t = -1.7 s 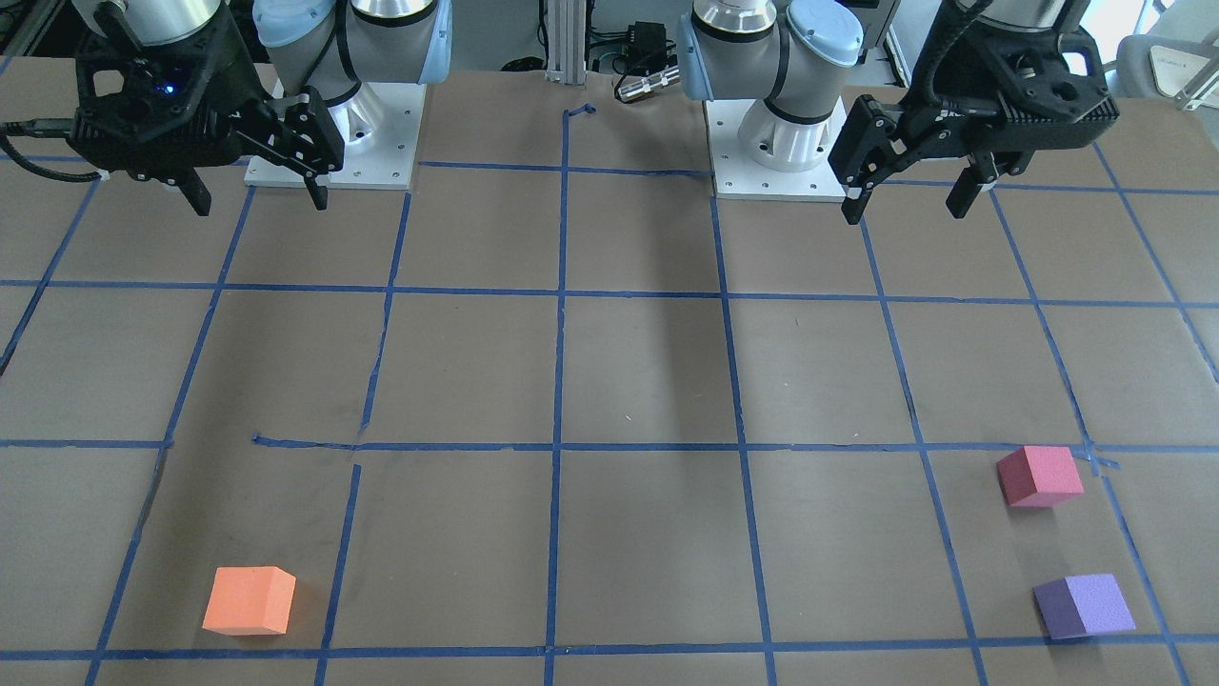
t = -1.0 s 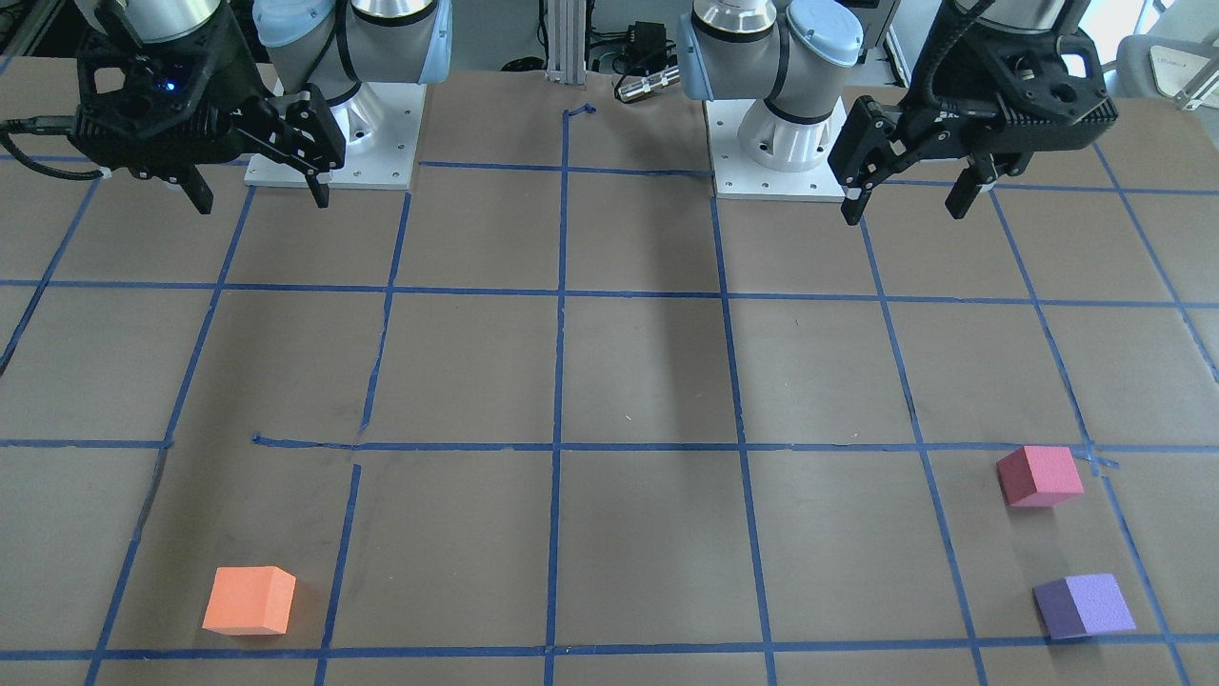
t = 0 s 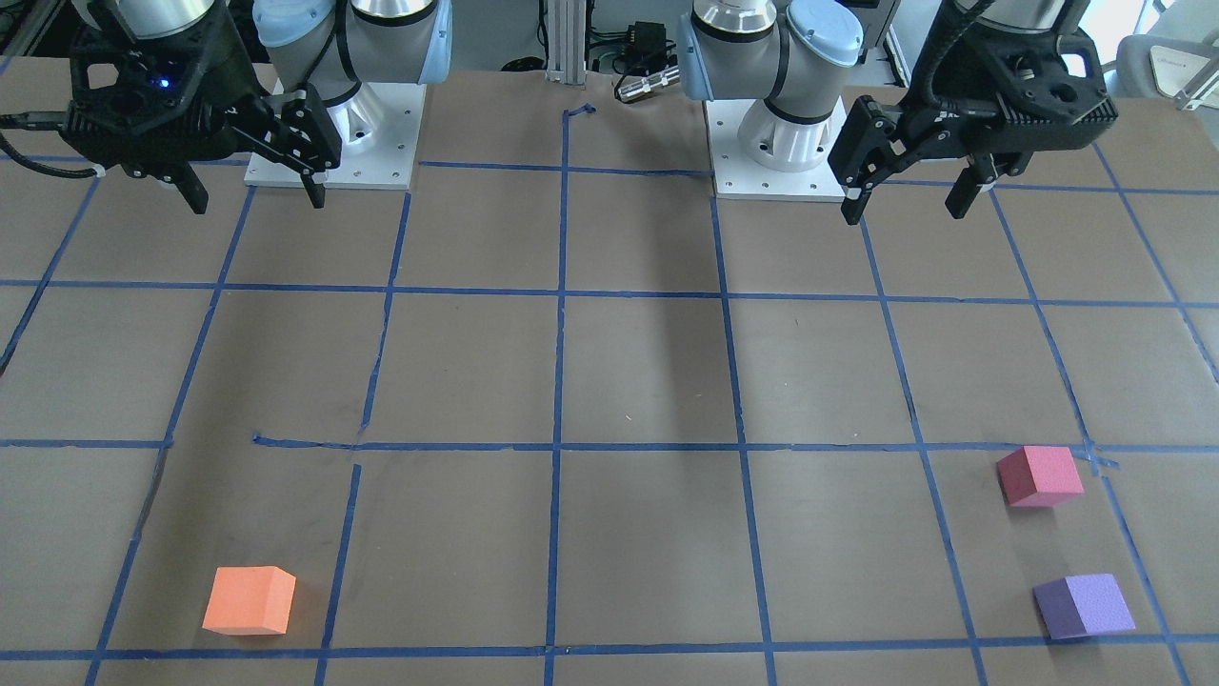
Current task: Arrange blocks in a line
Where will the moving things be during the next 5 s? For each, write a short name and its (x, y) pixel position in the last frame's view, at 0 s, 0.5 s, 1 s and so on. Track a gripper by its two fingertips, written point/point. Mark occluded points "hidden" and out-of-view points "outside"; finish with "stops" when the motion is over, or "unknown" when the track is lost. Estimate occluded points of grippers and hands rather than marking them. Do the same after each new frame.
orange block: (250, 600) (250, 600) (250, 600) (250, 600) (250, 600) (250, 600) (250, 600) (250, 600) (250, 600) (269, 596) (315, 587)
robot's right gripper: (317, 202)/(208, 207) (314, 205)/(205, 209) (305, 214)/(197, 217) (289, 244)/(183, 245) (275, 347)/(171, 348) (274, 468)/(176, 468) (278, 539)/(186, 540) (284, 581)/(196, 582) (284, 594)/(199, 593) (290, 595)/(211, 594) (277, 599)/(224, 599)

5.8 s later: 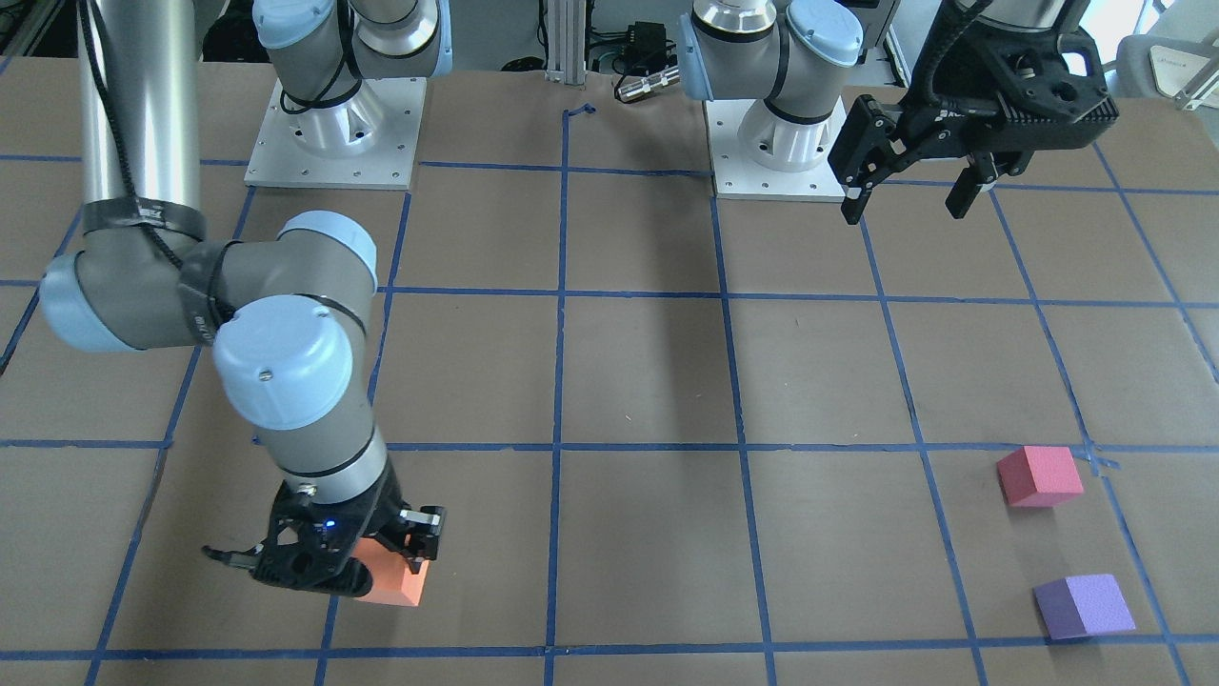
orange block: (388, 572) (464, 546) (540, 520) (578, 506) stops
robot's left gripper: (943, 215)/(848, 221) (944, 215)/(849, 221) (944, 215)/(849, 221) (944, 215)/(849, 221) (944, 215)/(849, 221) (943, 215)/(849, 221) (945, 211)/(849, 217) (943, 206)/(847, 211) (912, 236)/(823, 240) (852, 357)/(770, 358) (753, 461)/(669, 460)
robot's right gripper: (414, 562)/(361, 556) (538, 521)/(492, 512) (590, 502)/(545, 496) (602, 497)/(558, 496) (604, 494)/(561, 494) (619, 491)/(548, 490) (577, 452)/(493, 446) (437, 380)/(339, 369) (313, 326)/(208, 315) (273, 289)/(165, 277) (276, 260)/(168, 249)

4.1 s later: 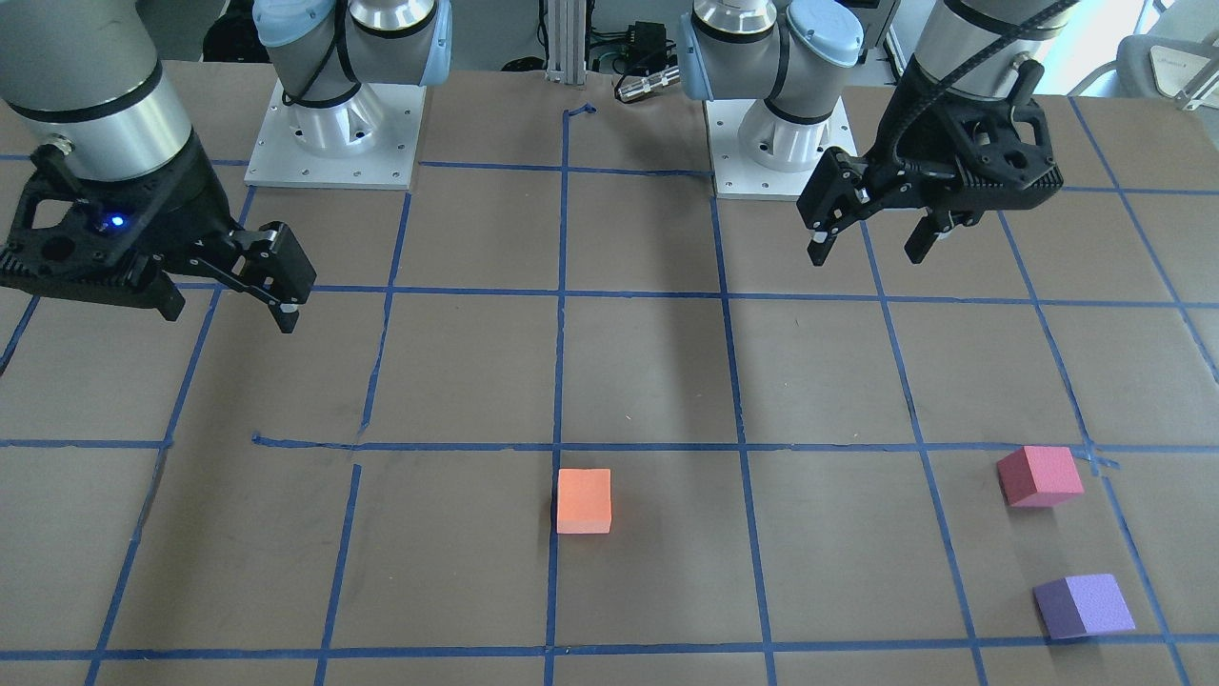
orange block: (583, 501) (583, 501) (583, 501) (583, 501) (583, 501) (585, 502) (673, 514) (761, 527) (848, 539) (970, 539) (1086, 539)
robot's left gripper: (900, 260)/(813, 263) (820, 396)/(738, 396) (720, 481)/(636, 478) (649, 524)/(571, 513) (627, 525)/(552, 513) (617, 519)/(544, 508) (616, 501)/(559, 495) (646, 506)/(601, 505) (856, 522)/(811, 532) (1042, 510)/(1004, 520) (1098, 531)/(1057, 532)
robot's right gripper: (290, 323)/(184, 311) (273, 278)/(165, 266) (278, 256)/(171, 245) stops

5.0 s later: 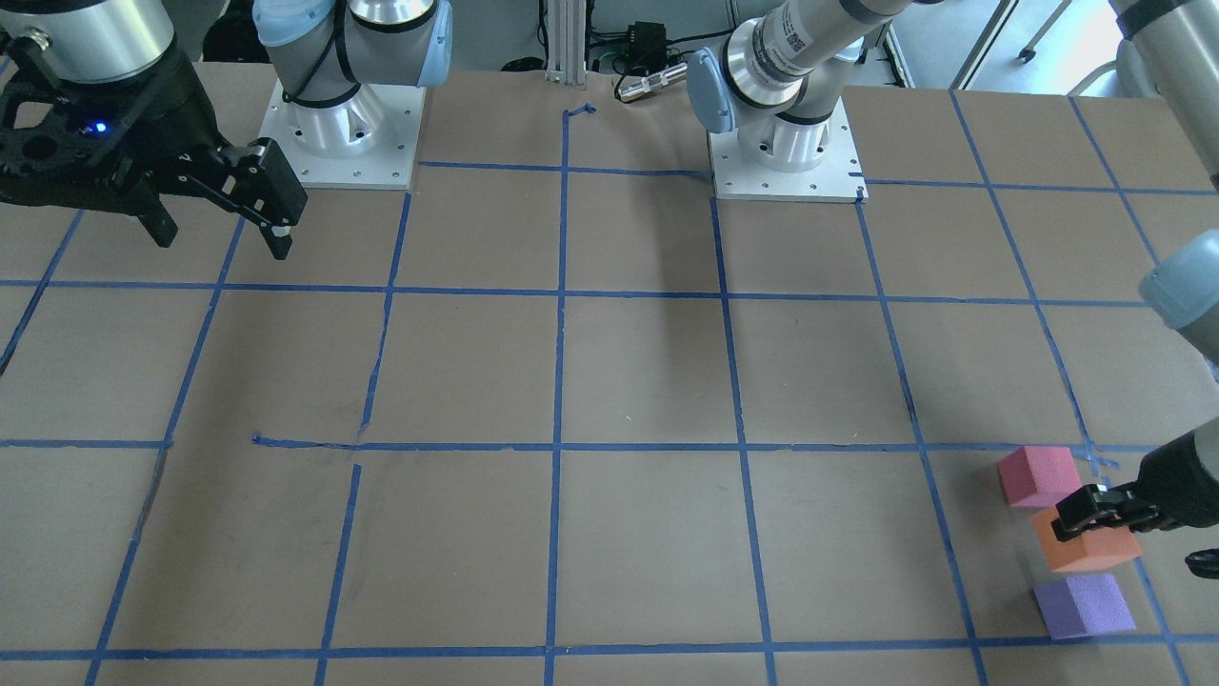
orange block: (1086, 539) (1095, 533) (1104, 527) (1098, 523) (1077, 521) (1067, 520) (1062, 519) stops
robot's left gripper: (1095, 530)/(1054, 531) (1115, 536)/(1072, 534) (1127, 528)/(1087, 527) (1104, 518)/(1067, 519) (1088, 516)/(1051, 516) (1073, 516)/(1036, 515) (1066, 515)/(1030, 514) (1081, 518)/(1032, 517) (1096, 508)/(1029, 505) (1069, 424)/(989, 423) (988, 296)/(896, 297)
robot's right gripper: (281, 251)/(175, 240) (279, 251)/(172, 239) (277, 244)/(169, 232) (281, 241)/(174, 229) (313, 236)/(207, 225) (318, 235)/(213, 224) (322, 235)/(218, 225) (329, 229)/(227, 219) stops

